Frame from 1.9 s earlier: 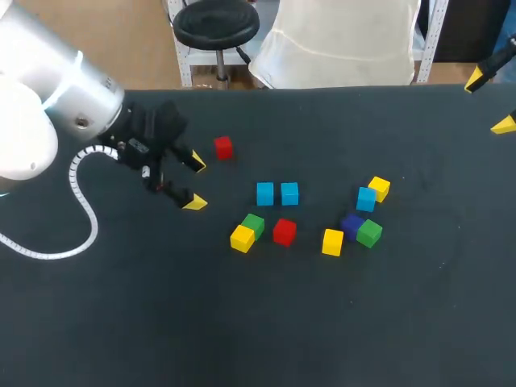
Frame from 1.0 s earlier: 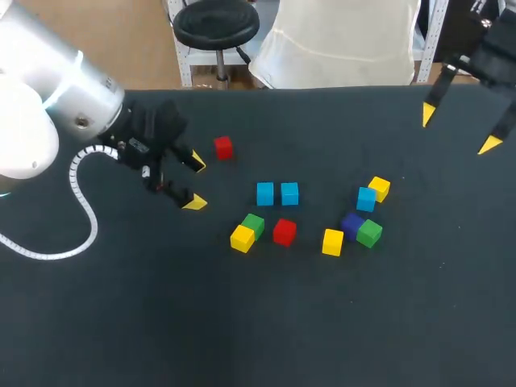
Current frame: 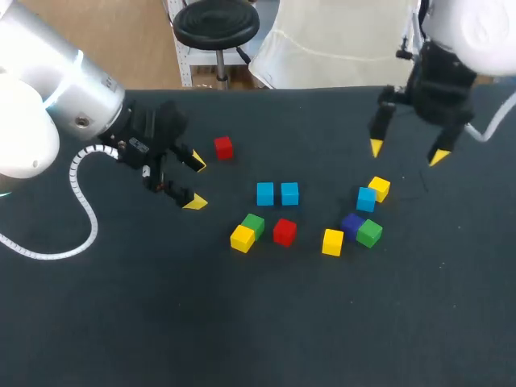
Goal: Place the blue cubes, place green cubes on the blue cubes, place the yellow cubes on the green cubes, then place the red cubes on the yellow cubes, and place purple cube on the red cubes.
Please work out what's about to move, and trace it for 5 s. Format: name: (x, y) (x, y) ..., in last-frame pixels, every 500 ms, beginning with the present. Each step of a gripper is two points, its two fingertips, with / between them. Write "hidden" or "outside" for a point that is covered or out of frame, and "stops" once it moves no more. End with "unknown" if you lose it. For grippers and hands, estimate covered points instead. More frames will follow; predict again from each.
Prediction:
robot's right gripper: (425, 162)/(375, 154) (424, 165)/(373, 157) (407, 186)/(354, 179) (399, 206)/(348, 196) (391, 203)/(343, 193) (376, 204)/(340, 197) (377, 202)/(339, 196) (376, 196)/(341, 191) (377, 195)/(343, 189) (378, 200)/(354, 195) (374, 197)/(357, 194)

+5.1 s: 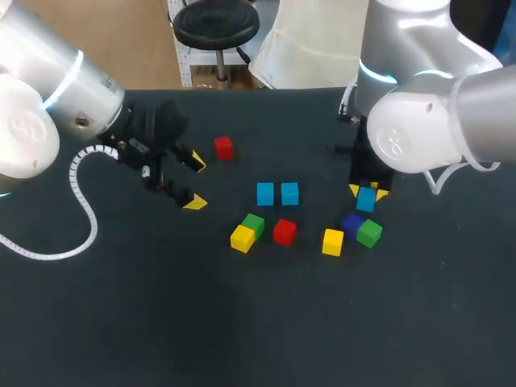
light blue cube: (366, 199) (361, 192) (364, 191) (362, 193) (350, 197) (344, 188) (333, 188) (325, 189) (320, 190) (315, 191) (313, 191)
robot's right gripper: (374, 197)/(357, 194) (371, 192)/(356, 187) (373, 190)/(357, 184) (374, 192)/(358, 185) (363, 200)/(351, 190) (354, 192)/(350, 180) (343, 196)/(342, 184) (332, 196)/(330, 184) (323, 198)/(321, 186) stops

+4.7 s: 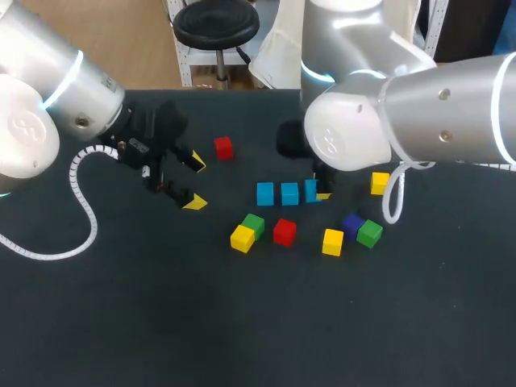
robot's right gripper: (323, 197)/(321, 185) (321, 197)/(319, 186) (322, 197)/(320, 186) (322, 198)/(320, 187) (323, 199)/(320, 187) (325, 208)/(319, 176) (347, 195)/(340, 162) (380, 197)/(372, 162) (411, 195)/(404, 160) (414, 206)/(406, 170) (395, 223)/(406, 190)

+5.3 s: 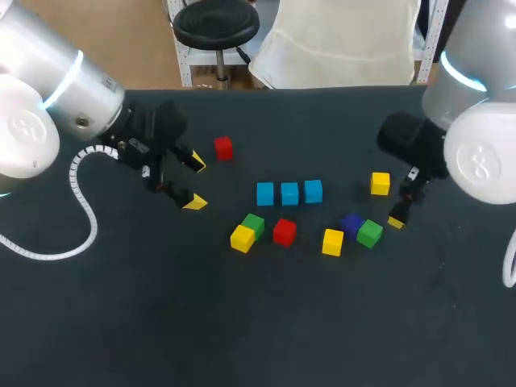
green cube: (369, 234) (369, 234) (369, 234) (369, 234) (369, 234) (369, 234) (371, 233) (378, 228) (384, 224) (374, 218) (352, 205)
robot's right gripper: (397, 224)/(415, 192) (394, 226)/(411, 194) (378, 225)/(402, 196) (380, 244)/(405, 214) (370, 252)/(395, 223) (367, 249)/(386, 225) (372, 241)/(380, 231) (386, 237)/(390, 224) (391, 231)/(387, 218) (390, 224)/(385, 212) (358, 208)/(355, 195)

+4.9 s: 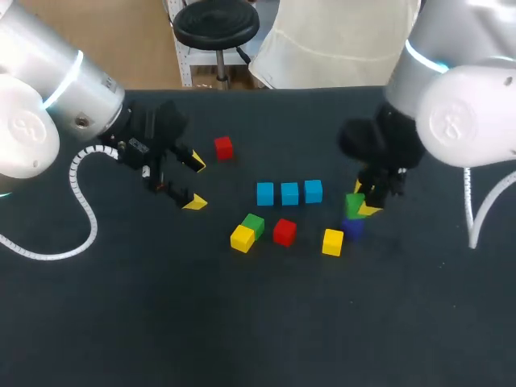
green cube: (356, 206) (337, 197) (318, 188) (303, 181) stops
robot's right gripper: (364, 212)/(361, 200) (336, 194)/(333, 181) (317, 189)/(313, 178) (310, 186)/(307, 175) stops

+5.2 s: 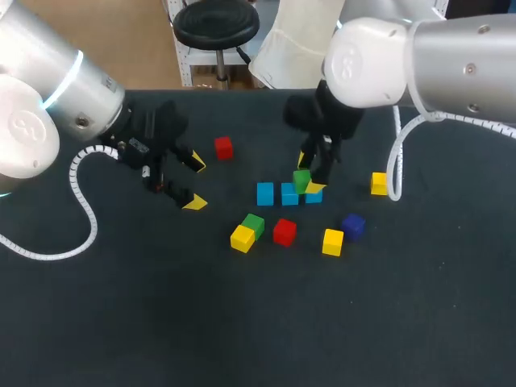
robot's left gripper: (201, 169)/(202, 204) (201, 169)/(202, 204) (201, 169)/(202, 204) (201, 169)/(202, 204) (201, 170)/(201, 206) (227, 184)/(206, 225) (221, 174)/(195, 210) (226, 174)/(199, 208) (227, 184)/(205, 218) (239, 196)/(214, 229) (242, 201)/(219, 229)
robot's right gripper: (311, 191)/(304, 169) (348, 178)/(341, 151) (393, 190)/(385, 162) (417, 206)/(402, 174) stops

